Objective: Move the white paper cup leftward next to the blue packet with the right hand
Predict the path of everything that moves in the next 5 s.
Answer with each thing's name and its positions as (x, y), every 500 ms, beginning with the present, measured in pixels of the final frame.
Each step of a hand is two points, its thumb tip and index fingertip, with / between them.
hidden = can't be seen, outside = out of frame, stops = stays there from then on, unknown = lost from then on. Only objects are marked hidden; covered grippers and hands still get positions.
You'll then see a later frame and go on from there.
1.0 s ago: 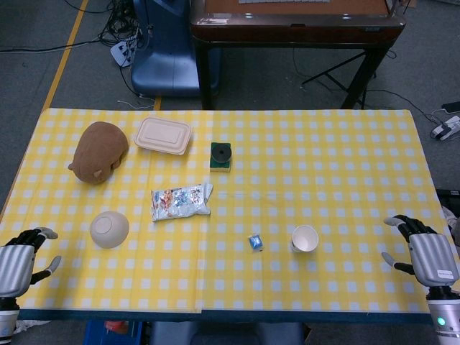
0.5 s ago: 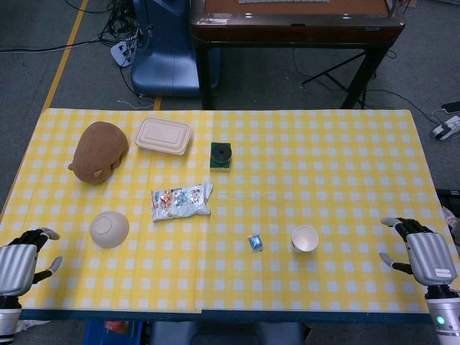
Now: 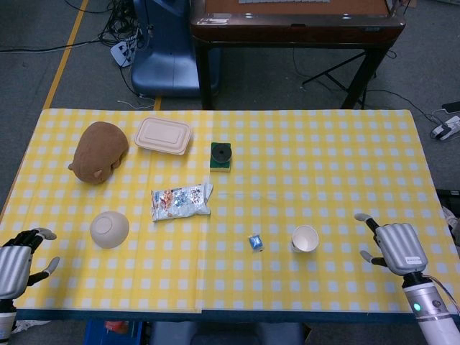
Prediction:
white paper cup: (304, 239) (304, 239) (304, 239) (304, 239) (303, 238) (301, 226) (293, 220) (291, 217) (290, 213) (287, 209) (286, 208)
left robot hand: (58, 258)/(55, 238) (55, 257)/(52, 237) (52, 257)/(49, 236) (50, 257)/(47, 236) (50, 257)/(47, 236) (54, 258)/(51, 237) (52, 258)/(49, 237) (51, 257)/(48, 236) (52, 257)/(48, 236) (51, 257)/(48, 236) (48, 257)/(43, 236)
right robot hand: (361, 252)/(355, 216) (335, 253)/(318, 212) (315, 255)/(295, 216) (308, 254)/(293, 226) (306, 252)/(298, 230) (304, 236)/(305, 218) (299, 225)/(300, 210) (298, 223)/(292, 197) (307, 223)/(295, 190) (316, 218)/(302, 185) (298, 224)/(281, 193)

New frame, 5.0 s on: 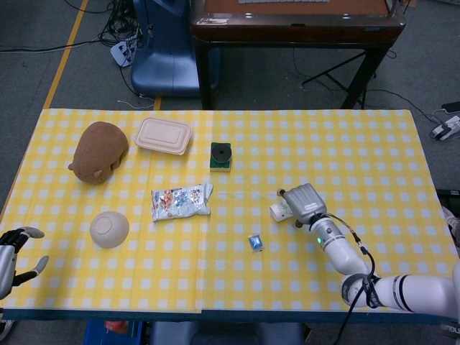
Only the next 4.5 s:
white paper cup: (286, 208) (286, 208) (286, 209) (282, 210) (265, 218) (256, 234) (255, 242) stops
right robot hand: (296, 224)/(280, 194) (290, 223)/(277, 196) (287, 223)/(275, 198) (283, 222)/(272, 200) (264, 227)/(260, 206) (256, 244)/(252, 222) (256, 252)/(251, 231) (255, 250)/(248, 229) (257, 253)/(245, 230) (265, 254)/(248, 220)

